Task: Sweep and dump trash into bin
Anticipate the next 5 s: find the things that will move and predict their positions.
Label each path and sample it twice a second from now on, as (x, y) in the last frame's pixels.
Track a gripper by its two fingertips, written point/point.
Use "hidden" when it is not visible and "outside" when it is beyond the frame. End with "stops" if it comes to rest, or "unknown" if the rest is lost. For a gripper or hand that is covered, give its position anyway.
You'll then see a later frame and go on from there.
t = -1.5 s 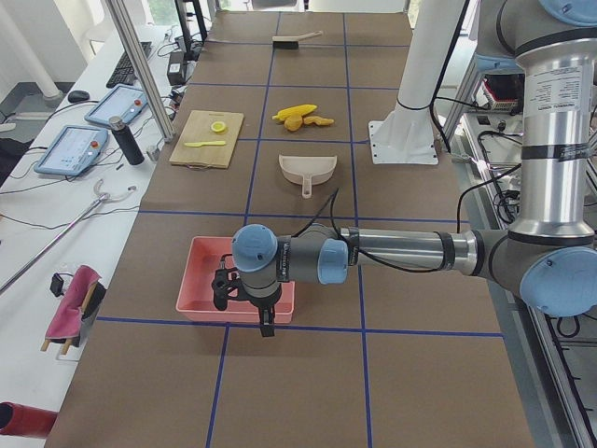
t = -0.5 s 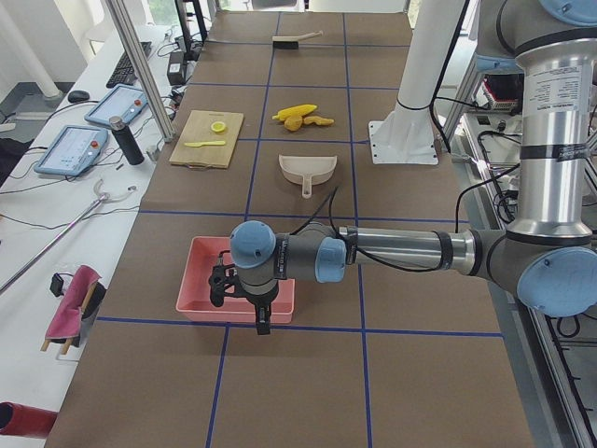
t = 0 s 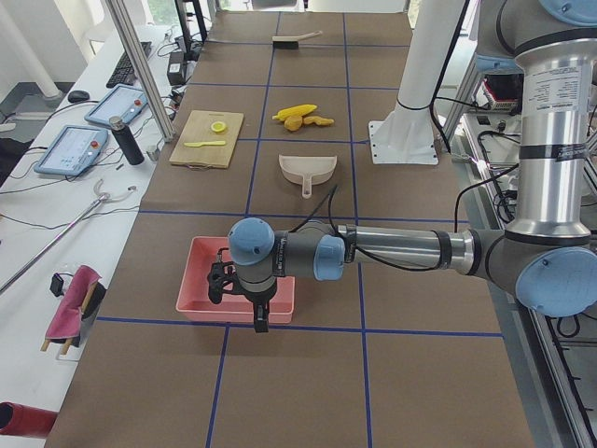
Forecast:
robot's left gripper: (264, 324)/(265, 291) (258, 316)/(260, 282) (254, 289)/(260, 257) (261, 233)/(272, 207) (267, 188)/(285, 169) (281, 176)/(304, 166) (283, 185)/(307, 180) (286, 183)/(309, 180) (299, 179)/(322, 177) (304, 194)/(328, 193) (300, 196)/(323, 195)
robot's right gripper: (308, 13)/(308, 5) (307, 14)/(308, 6) (312, 23)/(313, 15) (315, 36)/(315, 28) (314, 43)/(314, 35) (313, 46)/(313, 39) (313, 47)/(314, 44) (311, 45)/(311, 43) (305, 42)/(305, 39) (309, 45)/(308, 43) (306, 56)/(306, 54)

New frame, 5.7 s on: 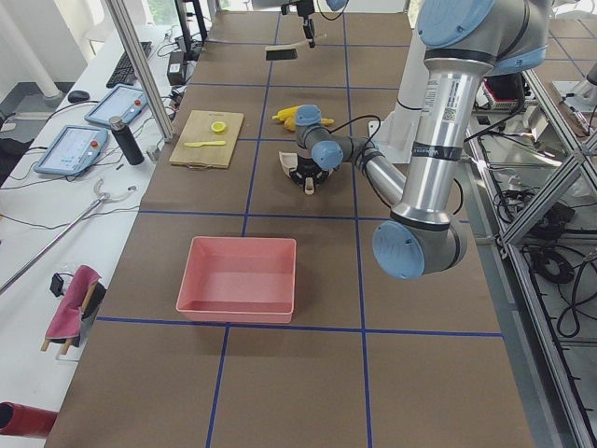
beige dustpan: (307, 168) (299, 153) (295, 149) (296, 148) (299, 146) stops
beige hand brush with black bristles: (287, 51) (287, 54) (291, 56) (297, 64) (304, 78) (311, 91) (311, 99) (310, 105) (310, 110) stops
yellow toy corn cob: (296, 111) (296, 111) (296, 111) (296, 111) (296, 111) (296, 111) (296, 115) (297, 119) (297, 124) (296, 129) (295, 132)
orange-brown toy potato: (293, 122) hidden hidden hidden hidden hidden hidden hidden (293, 133) (293, 137) hidden
tan toy ginger root: (318, 120) hidden hidden hidden hidden hidden hidden (317, 125) (317, 127) (315, 130) (315, 132)
robot's left gripper: (309, 190)/(309, 190) (301, 173)/(301, 173) (295, 167)/(296, 167) (297, 162)/(297, 162) (299, 160)/(299, 160) stops
robot's right gripper: (313, 52)/(314, 51) (314, 54)/(315, 53) (316, 54)/(316, 54) (324, 63)/(323, 63) (335, 84)/(335, 84) (337, 93)/(336, 93) (335, 101)/(335, 101) (334, 107)/(333, 107) (335, 116)/(335, 116) (336, 124)/(336, 124) (336, 127)/(336, 126)

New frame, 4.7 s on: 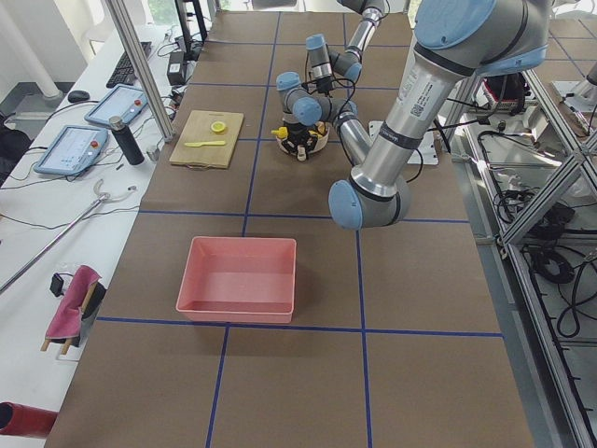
beige hand brush with black bristles: (309, 117) (307, 110) (306, 103) (317, 101) (327, 101) (333, 108) (340, 114) (341, 118) (336, 120) stops
robot's right gripper: (336, 126)/(336, 126) (336, 125)/(336, 125) (332, 108)/(333, 108) (339, 98)/(341, 97) (354, 108)/(356, 106) (362, 115)/(365, 113) (364, 121)/(367, 119) (360, 126)/(363, 124) (356, 126)/(358, 124) (353, 131)/(356, 129) (353, 132)/(355, 130)

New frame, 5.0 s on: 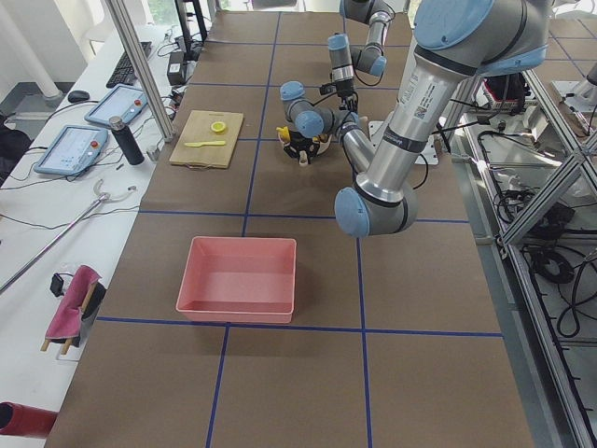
beige dustpan: (304, 146) (303, 144) (302, 142) (285, 143) (265, 144) (246, 148) (240, 174) (251, 201) (263, 233) (268, 252) (271, 270)
beige hand brush with black bristles: (331, 120) (327, 110) (323, 100) (311, 86) (298, 71) (286, 57) (285, 47) (285, 41) (285, 39) (287, 41) (289, 45)
yellow toy corn cob: (298, 134) (298, 132) (298, 130) (280, 129) (260, 129) (241, 133) (237, 161) (246, 194) (255, 228) (259, 249) (262, 267)
orange-brown toy potato: hidden hidden hidden hidden hidden (250, 146) (247, 173) (258, 207) (272, 241) (276, 260) (280, 278)
tan toy ginger root: (314, 138) (313, 136) (312, 134) (294, 131) (272, 128) (253, 128) (252, 154) (255, 181) (263, 212) (266, 231) (268, 248)
robot's left gripper: (305, 163)/(305, 163) (303, 160)/(303, 160) (302, 161)/(303, 161) (300, 161)/(300, 161) (286, 161)/(286, 161) (269, 170)/(269, 170) (273, 202)/(274, 202) (291, 233)/(291, 233) (308, 265)/(308, 265) (327, 297)/(327, 297) (333, 311)/(334, 311)
robot's right gripper: (353, 132)/(355, 130) (350, 125)/(353, 123) (340, 108)/(343, 106) (321, 89)/(324, 88) (312, 77)/(313, 75) (312, 64)/(313, 63) (311, 51)/(310, 49) (309, 43)/(308, 40) (308, 42)/(308, 40) (310, 43)/(311, 41) (313, 46)/(313, 44)

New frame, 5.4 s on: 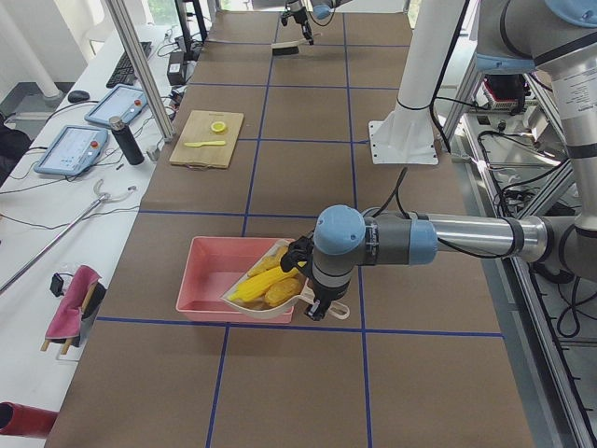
beige dustpan: (274, 285) (275, 292) (275, 299) (275, 301) (275, 303) (254, 280) (231, 256) (208, 231) (226, 199) (245, 167) (263, 153)
yellow toy corn cob: (264, 282) (266, 273) (269, 266) (269, 270) stops
orange-brown toy potato: (283, 292) (280, 286) (277, 282) (266, 289) (254, 295) stops
tan toy ginger root: (270, 262) hidden hidden hidden (283, 271) stops
robot's left gripper: (324, 310)/(324, 310) (323, 304)/(324, 304) (324, 308)/(324, 308) (320, 312)/(320, 312) (320, 313)/(320, 312) (321, 317)/(322, 316) (310, 304)/(310, 304) (271, 254)/(271, 254) (243, 201)/(243, 201) (267, 174)/(267, 174) (285, 169)/(285, 169)
robot's right gripper: (314, 49)/(314, 47) (315, 51)/(315, 49) (315, 52)/(314, 50) (315, 53)/(314, 50) (315, 53)/(315, 51) (315, 53)/(315, 51) (315, 53)/(315, 51) (314, 54)/(314, 49) (309, 52)/(309, 44) (299, 33)/(298, 25) (294, 17)/(294, 8)

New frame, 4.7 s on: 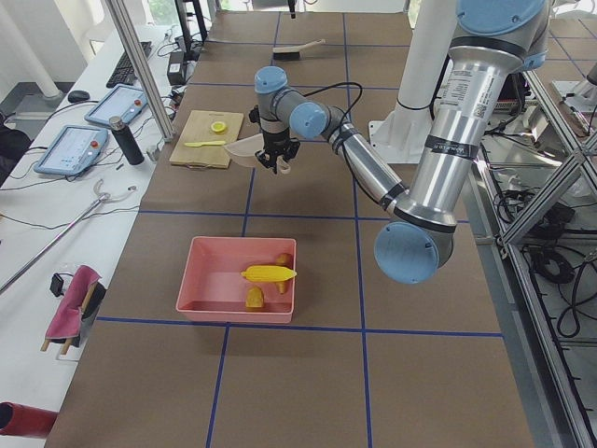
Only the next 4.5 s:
beige dustpan: (254, 152) (270, 153) (286, 154) (292, 158) stops
robot's left gripper: (280, 171)/(280, 170) (290, 170)/(290, 170) (297, 177)/(297, 177) (300, 181)/(300, 181) (289, 180)/(310, 177) (271, 169)/(294, 164) (239, 169)/(260, 157) (226, 203)/(241, 182) (240, 281)/(244, 251) (257, 316)/(258, 284)

